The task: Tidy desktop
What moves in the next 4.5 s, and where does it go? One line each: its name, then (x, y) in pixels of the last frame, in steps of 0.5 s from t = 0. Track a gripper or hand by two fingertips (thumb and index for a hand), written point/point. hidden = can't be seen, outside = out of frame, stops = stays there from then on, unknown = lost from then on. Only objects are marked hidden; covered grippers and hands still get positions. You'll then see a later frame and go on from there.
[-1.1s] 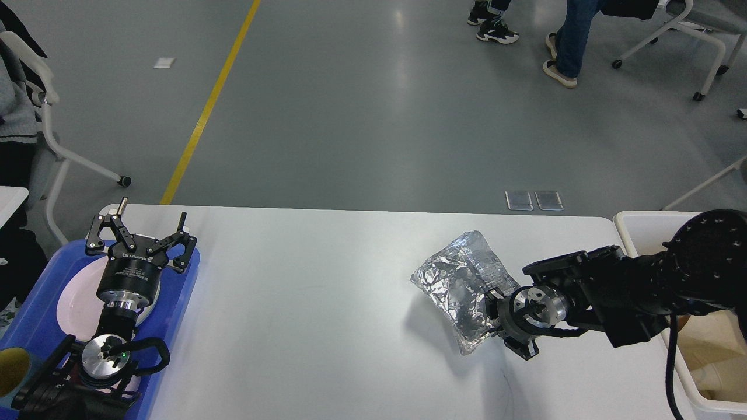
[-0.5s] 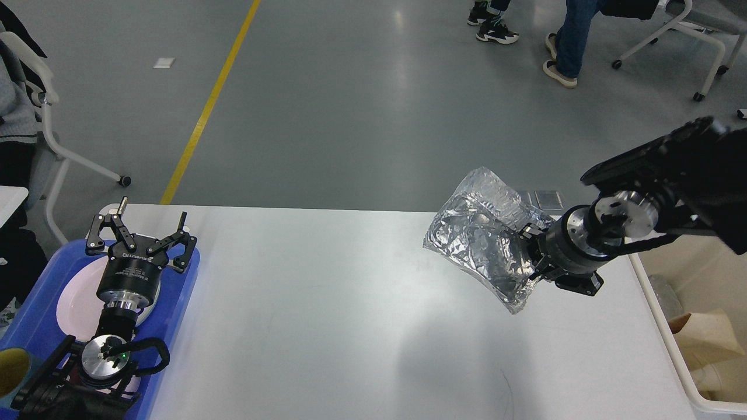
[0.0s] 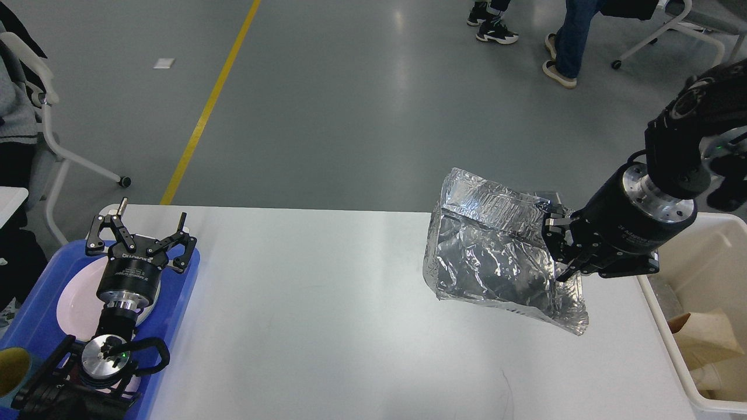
crumpled silver foil bag: (503, 251) (666, 230) (713, 248) (714, 306) (713, 322) hidden hidden hidden hidden hidden
human hand: outside outside outside outside outside outside (75, 147)/(70, 154) (75, 160)/(60, 173) (86, 166)/(74, 179) (91, 125)/(92, 134)
robot's right gripper: (560, 277)/(560, 277) (708, 265)/(708, 265) outside outside outside outside (694, 271)/outside (575, 219)/(619, 249) (548, 170)/(530, 214) (602, 184)/(552, 201)

